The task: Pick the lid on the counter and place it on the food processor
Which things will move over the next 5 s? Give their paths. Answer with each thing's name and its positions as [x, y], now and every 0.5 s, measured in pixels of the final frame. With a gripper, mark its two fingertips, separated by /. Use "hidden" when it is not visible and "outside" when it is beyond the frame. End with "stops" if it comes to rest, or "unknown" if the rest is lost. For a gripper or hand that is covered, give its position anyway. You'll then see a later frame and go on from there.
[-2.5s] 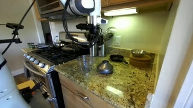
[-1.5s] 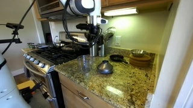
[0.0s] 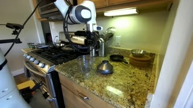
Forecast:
gray conical lid: [105, 67] [105, 67] [105, 67] [105, 67] [106, 68] [106, 68] [106, 67] [106, 67] [104, 64] [101, 57] [97, 51]
gripper: [96, 54]/[89, 52] [103, 54]/[96, 52] [109, 58]/[101, 56] [110, 63]/[102, 60] [109, 66]/[102, 63] [109, 65]/[103, 63] [109, 64]/[104, 62] [109, 64]/[103, 62] [108, 61]/[102, 59] [107, 53]/[101, 52] [99, 46]/[93, 45]

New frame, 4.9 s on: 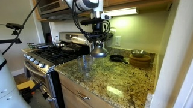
gray conical lid: [99, 51] [91, 50] [87, 51] [85, 53] [85, 54] [86, 55] [87, 55] [87, 55] [85, 56] stops
gripper: [102, 47]/[96, 47] [93, 45]/[87, 45] [89, 47]/[83, 47] [87, 49]/[82, 49] [88, 50]/[82, 49] [89, 50]/[83, 50] [89, 50]/[83, 50] [89, 50]/[83, 50] [88, 51]/[82, 51] [87, 52]/[81, 52] [89, 51]/[79, 51]

